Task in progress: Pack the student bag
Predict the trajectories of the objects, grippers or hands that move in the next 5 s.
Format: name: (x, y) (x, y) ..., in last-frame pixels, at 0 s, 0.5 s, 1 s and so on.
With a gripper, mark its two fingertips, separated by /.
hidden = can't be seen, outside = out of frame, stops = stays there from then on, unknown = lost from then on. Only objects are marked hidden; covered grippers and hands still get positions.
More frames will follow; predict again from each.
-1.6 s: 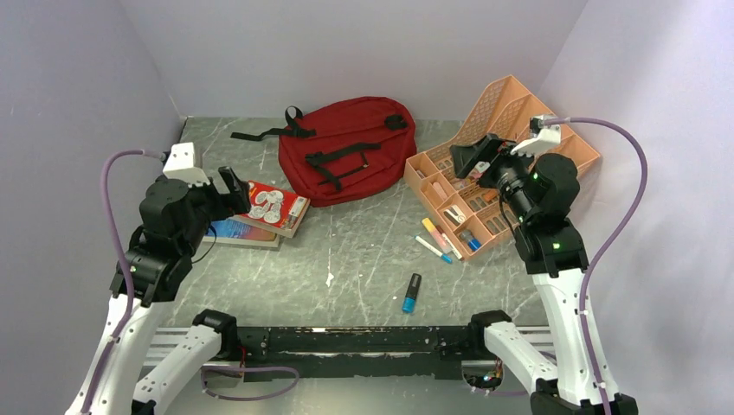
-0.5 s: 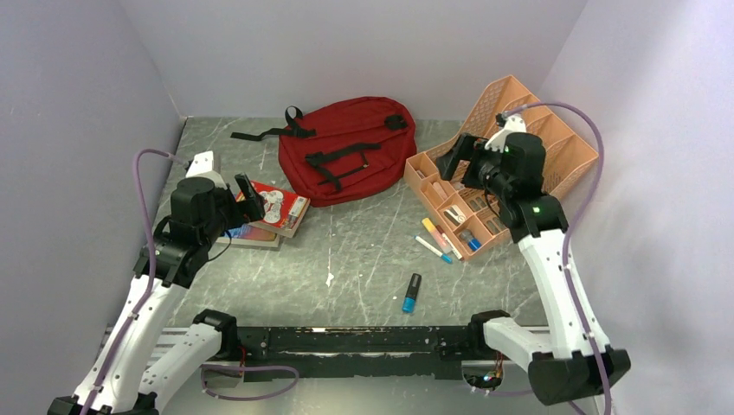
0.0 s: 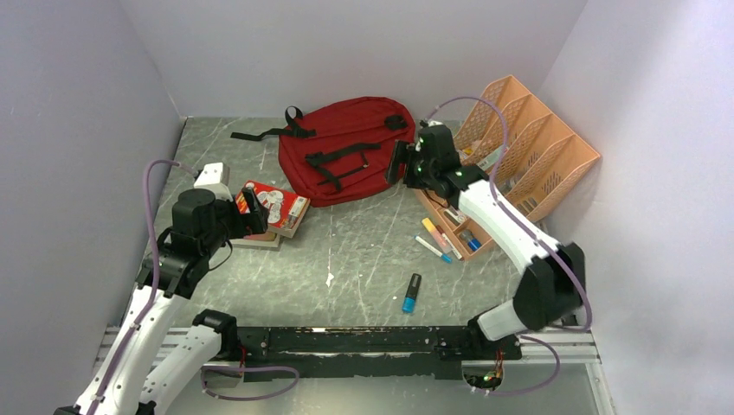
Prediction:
red backpack: (347, 150) (347, 150) (347, 150) (348, 149) (351, 145) (347, 135) (340, 135) (324, 190) (321, 208) stops
robot's left gripper: (233, 213)/(267, 210) (234, 212)/(267, 209) (235, 213)/(268, 210) (235, 212)/(268, 210) (235, 212)/(268, 210) (226, 207)/(260, 202) (218, 219)/(250, 205) (207, 225)/(237, 205) (214, 220)/(247, 206) (224, 221)/(257, 209) (239, 207)/(270, 201)
robot's right gripper: (386, 174)/(414, 178) (397, 134)/(421, 137) (393, 142)/(415, 145) (395, 147)/(408, 149) (406, 124)/(406, 124) (387, 65)/(387, 65) (336, 139)/(336, 139) (312, 245)/(316, 235) (308, 256)/(319, 231) (328, 225)/(351, 210) (323, 226)/(346, 217)

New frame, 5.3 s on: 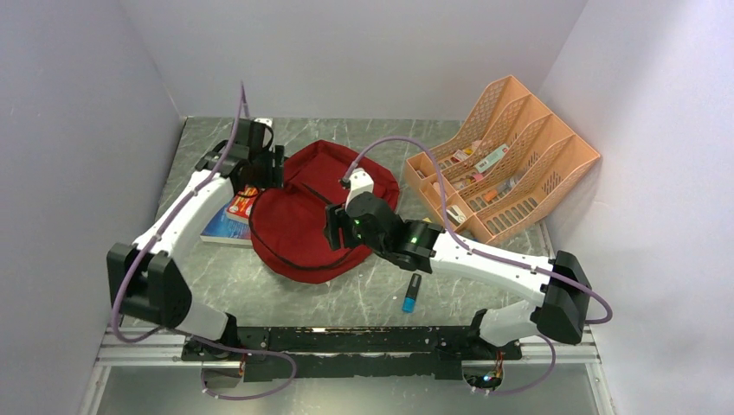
robot's left gripper: (254, 180)/(279, 182) (266, 178)/(281, 181) (265, 177)/(280, 180) (268, 176)/(277, 177) (270, 176)/(271, 176) (264, 171)/(264, 171) (261, 175)/(275, 177) (267, 178)/(271, 178) (263, 177)/(271, 178) (262, 177)/(277, 179) (271, 181)/(274, 182)

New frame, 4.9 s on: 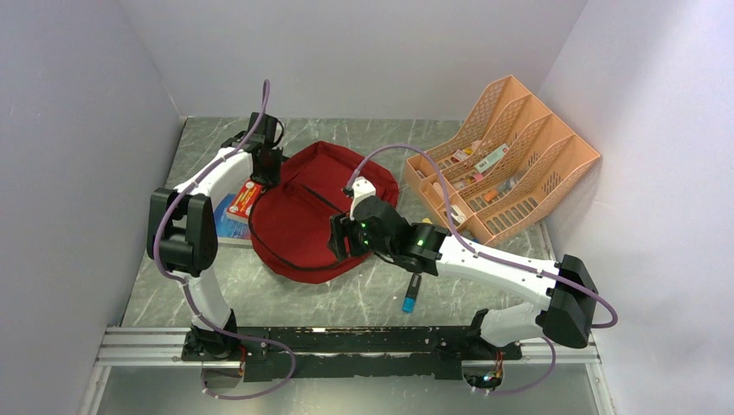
robot's left gripper: (270, 181)/(276, 182) (271, 177)/(271, 177) (265, 172)/(265, 172) (261, 176)/(261, 176) (261, 176)/(261, 176) (260, 176)/(260, 176) (256, 174)/(256, 174) (252, 173)/(254, 173) (244, 181)/(260, 176) (262, 188)/(278, 184) (266, 184)/(282, 185)
robot's right gripper: (329, 244)/(349, 234) (329, 244)/(349, 234) (328, 244)/(348, 235) (313, 236)/(335, 227) (273, 205)/(289, 196) (253, 189)/(267, 181) (255, 188)/(264, 183) (267, 182)/(267, 182) (293, 183)/(294, 182) (321, 215)/(326, 213) (343, 230)/(348, 227)

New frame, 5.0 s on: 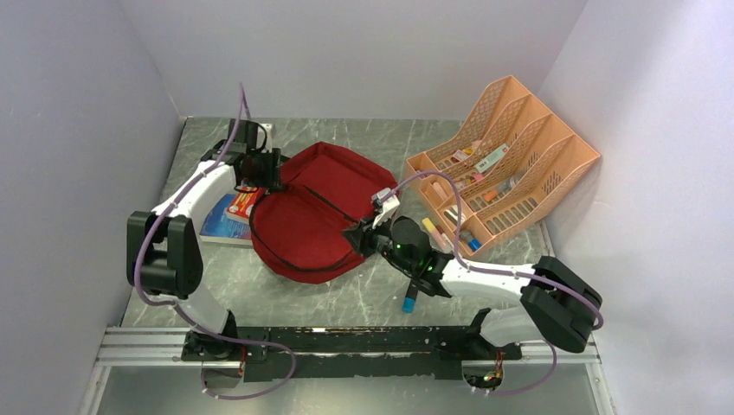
red backpack: (321, 211) (321, 211) (321, 211) (321, 211) (321, 211) (321, 211) (322, 215) (323, 216) (321, 219) (319, 224) (317, 228)
robot's left gripper: (266, 184)/(282, 185) (269, 182)/(284, 190) (278, 184)/(290, 195) (273, 181)/(284, 190) (277, 184)/(278, 184) (276, 179)/(276, 179) (272, 183)/(272, 183) (283, 176)/(283, 176) (266, 192)/(266, 192) (252, 211)/(257, 210) (251, 212)/(255, 211)
robot's right gripper: (343, 230)/(348, 227) (345, 237)/(352, 233) (345, 241)/(355, 235) (345, 242)/(356, 236) (345, 242)/(356, 236) (345, 242)/(356, 236) (344, 242)/(356, 236) (330, 231)/(343, 222) (306, 224)/(317, 212) (301, 229)/(310, 217) (304, 234)/(313, 222)

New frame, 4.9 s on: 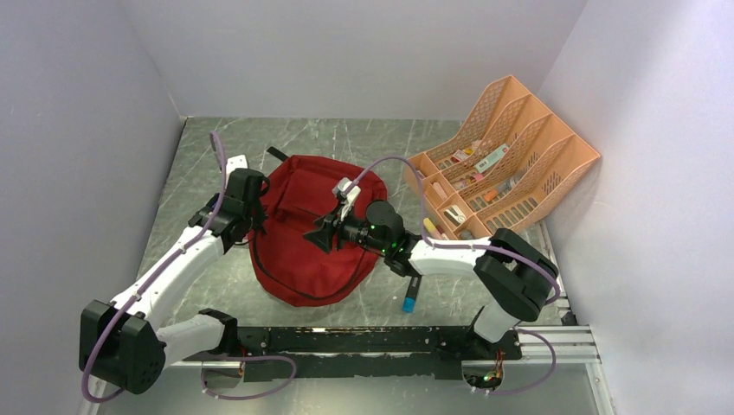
robot's left gripper: (251, 212)/(255, 210) (254, 213)/(254, 213) (261, 198)/(261, 198) (265, 197)/(265, 197) (266, 197)/(266, 197) (266, 197)/(266, 197) (267, 197)/(267, 197) (269, 198)/(269, 198) (265, 189)/(265, 189) (265, 176)/(270, 176) (241, 192)/(265, 183)
robot's right gripper: (304, 234)/(313, 222) (306, 235)/(315, 223) (288, 217)/(299, 212) (274, 227)/(285, 226) (267, 226)/(275, 226) (263, 221)/(271, 221) (267, 221)/(267, 221) (271, 235)/(271, 235) (272, 265)/(272, 265) (296, 283)/(296, 283) (291, 279)/(291, 279)

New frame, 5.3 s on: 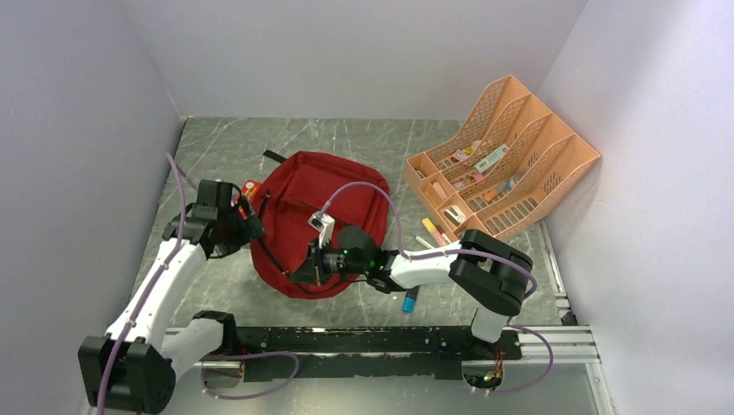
robot's left gripper: (240, 246)/(264, 232) (261, 247)/(268, 242) (268, 237)/(268, 237) (265, 216)/(265, 215) (251, 211)/(252, 211) (239, 203)/(260, 195) (277, 205)/(300, 222) (304, 217)/(313, 249) (315, 242)/(317, 267) (317, 254)/(318, 261) (318, 260)/(318, 260)
robot's right gripper: (290, 277)/(290, 277) (293, 277)/(293, 277) (290, 280)/(290, 280) (301, 284)/(301, 284) (329, 271)/(329, 271) (327, 260)/(327, 260) (331, 248)/(331, 248) (333, 248)/(333, 248) (335, 249)/(335, 249) (337, 249)/(337, 249) (346, 246)/(346, 246)

